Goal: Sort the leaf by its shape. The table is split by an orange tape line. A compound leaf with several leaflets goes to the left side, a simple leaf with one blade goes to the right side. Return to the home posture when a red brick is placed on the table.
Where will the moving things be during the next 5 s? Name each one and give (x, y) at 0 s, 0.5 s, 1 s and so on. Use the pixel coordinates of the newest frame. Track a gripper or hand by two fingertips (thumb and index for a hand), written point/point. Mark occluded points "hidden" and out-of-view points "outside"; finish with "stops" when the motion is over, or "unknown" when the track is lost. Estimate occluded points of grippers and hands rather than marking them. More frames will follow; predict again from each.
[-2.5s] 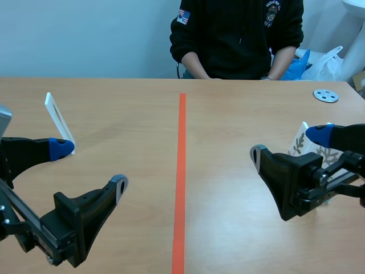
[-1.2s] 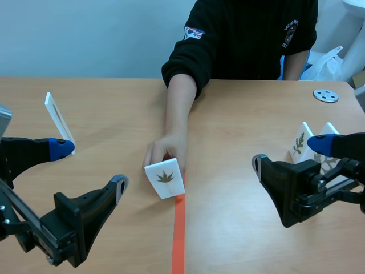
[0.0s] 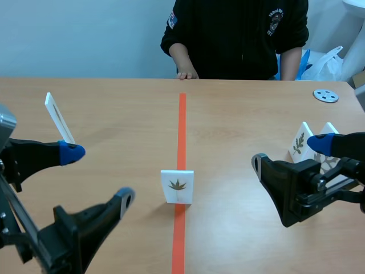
white card with palmate leaf picture: (177, 187) (177, 187) (177, 187) (177, 187) (177, 187) (169, 182) (148, 171) (127, 160) (88, 149) (52, 152) (49, 156)
hand on the right: outside outside (253, 2)/(246, 7) outside (315, 75)/(318, 78) outside outside outside outside outside outside
robot's left gripper: (73, 145)/(119, 175) (88, 145)/(121, 178) (129, 160)/(153, 194) (161, 160)/(184, 194) (174, 159)/(197, 190) (176, 163)/(186, 176) (178, 173)/(179, 173) (157, 145)/(158, 146) (84, 142)/(84, 142) (45, 142)/(46, 142) (48, 147)/(48, 147)
robot's right gripper: (258, 160)/(308, 143) (258, 160)/(308, 143) (281, 147)/(334, 132) (281, 147)/(334, 132) (281, 147)/(334, 132) (281, 144)/(333, 131) stops

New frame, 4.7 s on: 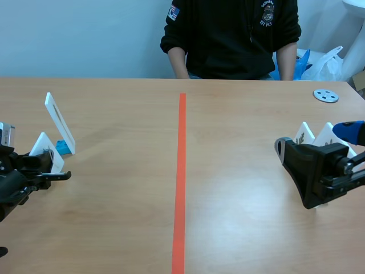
white card with palmate leaf picture: (46, 156) (51, 156) (54, 157) (57, 159) stops
red and green brick flower: hidden hidden hidden hidden hidden hidden (230, 73) (177, 171) (180, 176) stops
hand on the left: outside outside outside outside outside outside (226, 67)/(229, 86) (201, 177)/(162, 178) (212, 158)/(153, 167) outside outside
robot's left gripper: (43, 148)/(44, 148) (47, 147)/(48, 147) (33, 147)/(56, 143) (34, 98)/(77, 102) (71, 123)/(118, 141) (71, 134)/(118, 152) stops

